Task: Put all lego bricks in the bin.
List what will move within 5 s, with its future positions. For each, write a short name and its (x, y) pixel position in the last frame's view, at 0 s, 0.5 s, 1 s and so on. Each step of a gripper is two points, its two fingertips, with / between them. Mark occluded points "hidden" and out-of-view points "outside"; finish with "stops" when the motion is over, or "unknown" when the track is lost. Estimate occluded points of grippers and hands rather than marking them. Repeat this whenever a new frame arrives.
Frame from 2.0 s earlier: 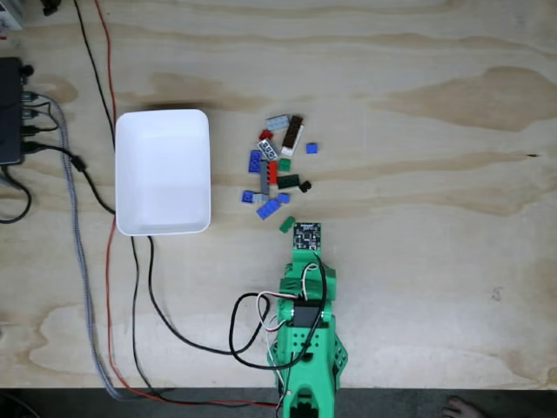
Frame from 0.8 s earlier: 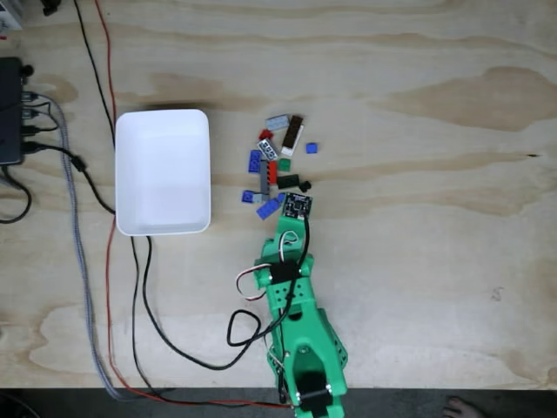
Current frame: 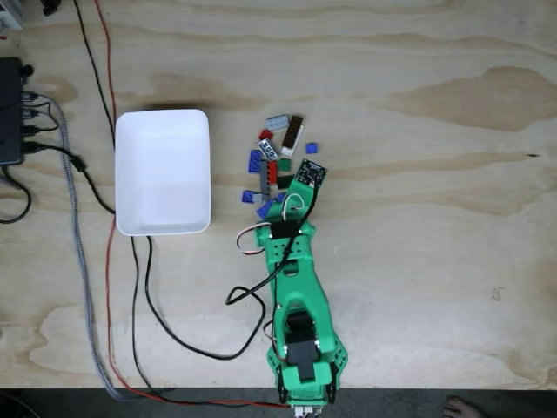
long blue brick: (268, 208) (268, 208) (268, 208) hidden hidden hidden hidden hidden hidden (195, 190) (195, 190)
gripper: (292, 221)/(289, 219) (226, 196)/(222, 195) (189, 182)/(162, 176) (278, 214)/(257, 207) (264, 212)/(248, 208) (271, 204)/(256, 200) (285, 207)/(275, 202) (252, 182)/(247, 180) (194, 180)/(175, 180) (267, 171)/(247, 165) (278, 207)/(256, 204)

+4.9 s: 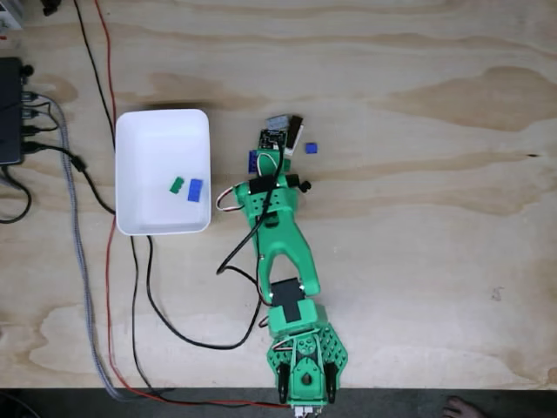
long dark blue brick: (254, 161) hidden hidden hidden hidden (252, 151) stops
rectangular gray brick: hidden hidden (270, 149) (271, 149) (275, 146) (280, 142) hidden hidden hidden hidden hidden
gripper: (279, 209)/(258, 205) (273, 194)/(252, 192) (264, 190)/(250, 190) (268, 186)/(255, 184) (266, 191)/(261, 190) (221, 162)/(214, 161) (197, 168)/(176, 164) (280, 177)/(266, 168) (265, 188)/(257, 182) (267, 184)/(258, 176) (272, 171)/(264, 165)

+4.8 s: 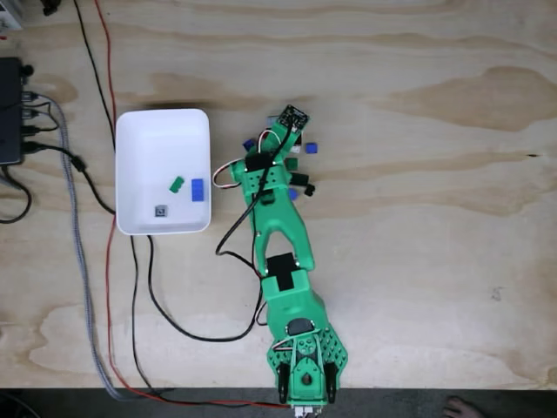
square blue brick: (292, 194) (292, 194) (292, 194) (292, 194) (292, 194) hidden hidden hidden hidden hidden (178, 215)
gripper: (272, 176)/(262, 169) (273, 172)/(264, 167) (269, 179)/(264, 176) (174, 185)/(167, 184) (226, 166)/(206, 156) (308, 200)/(295, 188) (299, 200)/(289, 192) (297, 194)/(293, 191) (180, 188)/(174, 187) (209, 184)/(183, 173) (327, 202)/(312, 191)

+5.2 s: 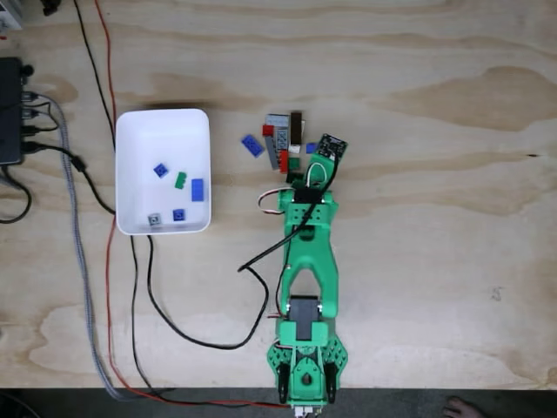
gripper: (315, 206)/(300, 197) (315, 193)/(308, 190) (276, 162)/(273, 161) (187, 179)/(148, 167) (285, 183)/(283, 182) (308, 193)/(299, 190) (307, 181)/(281, 172) (308, 174)/(295, 170) (183, 174)/(167, 171) (203, 153)/(160, 134) (254, 161)/(254, 161)

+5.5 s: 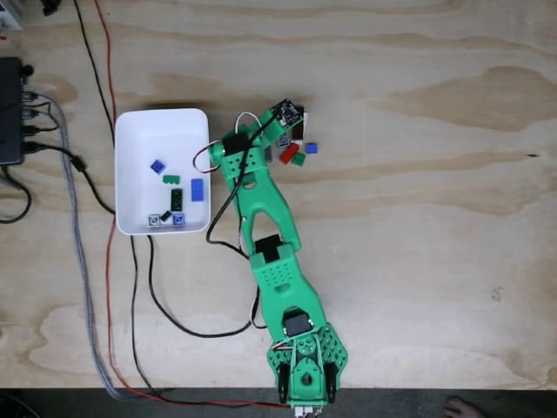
long dark gray brick: (266, 145) hidden (268, 145) (268, 145) (268, 145) hidden hidden hidden (183, 142) hidden hidden
gripper: (250, 162)/(242, 149) (263, 154)/(255, 143) (207, 151)/(195, 142) (173, 166)/(142, 147) (279, 159)/(279, 158) (272, 174)/(261, 172) (278, 152)/(267, 151) (260, 151)/(257, 150) (171, 172)/(161, 169) (242, 144)/(233, 137) (298, 172)/(285, 158)

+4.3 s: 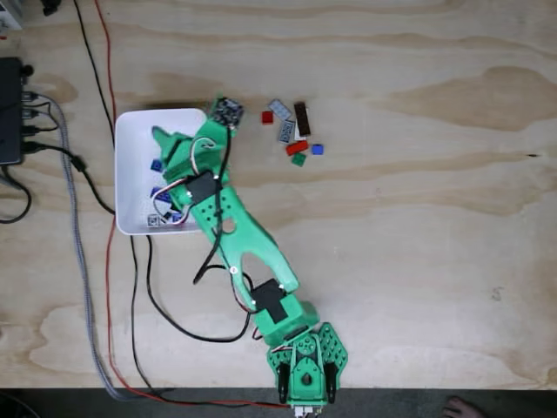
long red brick: (297, 147) hidden hidden hidden (244, 131) (190, 162) (144, 188) stops
square green brick: (298, 159) hidden hidden hidden hidden hidden hidden (169, 185) hidden hidden hidden
gripper: (197, 144)/(172, 127) (296, 169)/(291, 165) (301, 166)/(285, 148) (304, 164)/(296, 156) (274, 157)/(265, 149) (168, 179)/(155, 173) (259, 144)/(241, 129) (299, 168)/(279, 162) (291, 142)/(270, 137) (272, 145)/(267, 143) (185, 171)/(163, 163)

